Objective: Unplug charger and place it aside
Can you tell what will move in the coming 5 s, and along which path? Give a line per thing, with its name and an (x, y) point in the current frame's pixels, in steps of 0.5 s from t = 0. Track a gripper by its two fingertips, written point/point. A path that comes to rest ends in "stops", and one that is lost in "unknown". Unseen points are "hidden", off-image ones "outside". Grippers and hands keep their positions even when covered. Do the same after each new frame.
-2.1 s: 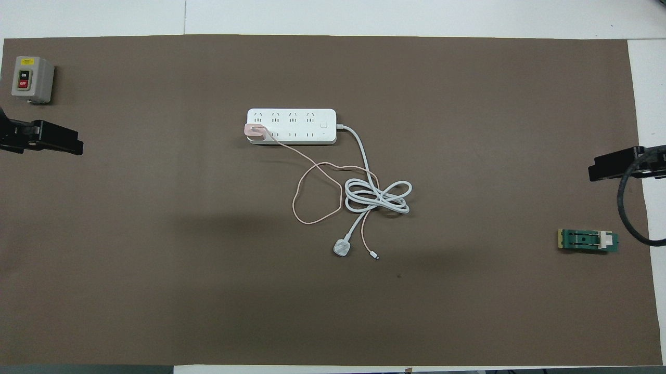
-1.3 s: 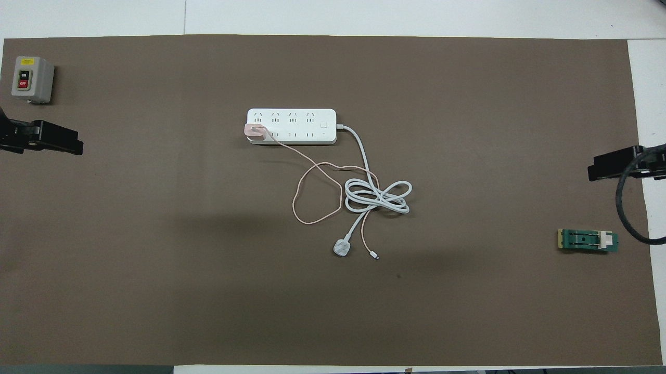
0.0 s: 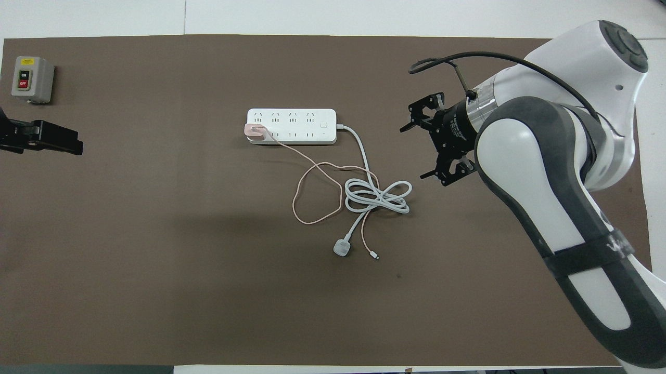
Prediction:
robot's left gripper: (75, 148)/(20, 147) (60, 145)/(3, 146) (55, 123)/outside (64, 114)/(11, 133) (68, 105)/(38, 152) (104, 109)/(93, 162) (181, 116)/(177, 163) (213, 117)/(210, 158) (228, 123)/(228, 164) (239, 116)/(241, 154) (243, 110)/(245, 147)
robot's right gripper: (420, 173)/(402, 131) (357, 155)/(355, 115) (337, 148)/(336, 110) (320, 141)/(318, 105) (320, 137)/(317, 102) (317, 140)/(314, 105) (316, 141)/(313, 106) stops

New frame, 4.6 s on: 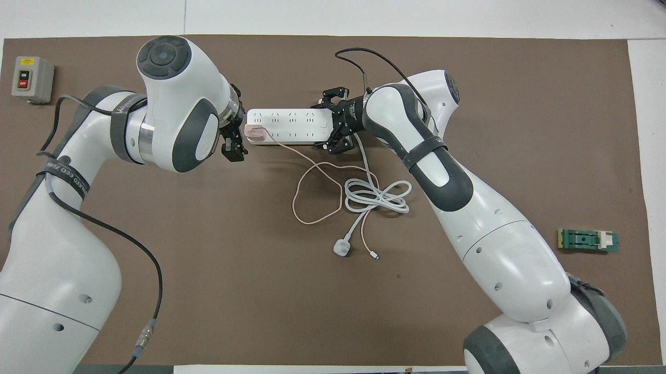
pink charger with cable: (255, 131) (255, 131) (255, 131) (255, 131) (255, 131) (255, 131) (255, 131) (255, 131) (252, 130) (230, 125) (180, 118)
robot's left gripper: (240, 112)/(242, 149) (244, 111)/(247, 147) (254, 116)/(257, 152) (254, 117)/(257, 153) (255, 119)/(259, 154) (255, 121)/(258, 152) (256, 127)/(257, 139) (256, 127)/(257, 139) (252, 125)/(253, 138) (240, 119)/(240, 133) (188, 116)/(179, 129)

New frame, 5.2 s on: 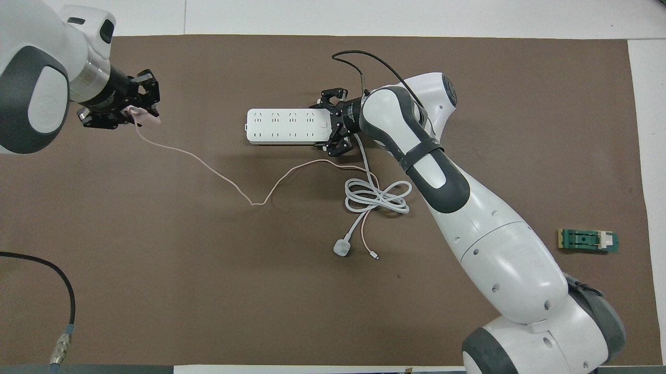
pink charger with cable: (144, 114) (103, 107) (80, 136) (75, 188) (117, 204) (124, 214) (108, 225) (103, 230) stops
robot's left gripper: (157, 113)/(143, 122) (108, 107)/(91, 108) (87, 137)/(71, 139) (75, 195)/(61, 193) (125, 210)/(113, 208) (130, 215)/(118, 213) (108, 206)/(80, 204) (73, 170)/(32, 168) (43, 149)/outside (13, 149)/outside (46, 163)/outside
robot's right gripper: (315, 145)/(311, 111) (320, 142)/(316, 108) (344, 130)/(339, 93) (390, 127)/(380, 85) (438, 131)/(421, 86) (533, 137)/(496, 108) (620, 128)/(568, 124) outside/(632, 147) outside/(629, 179) outside/(626, 185) outside/(636, 186)

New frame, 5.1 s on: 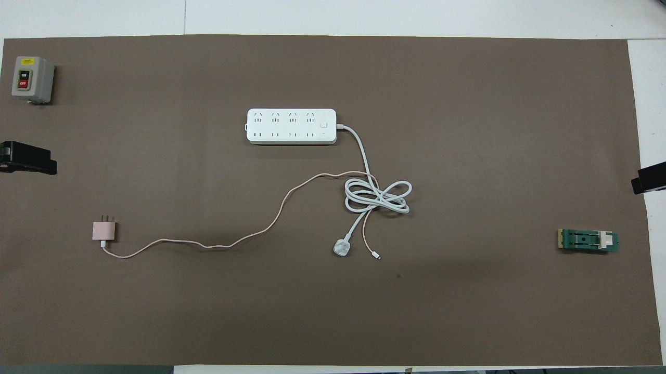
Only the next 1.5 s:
robot's left gripper: (49, 167)/outside (67, 166)/(9, 168) (77, 163)/(20, 166) (78, 164)/(21, 169)

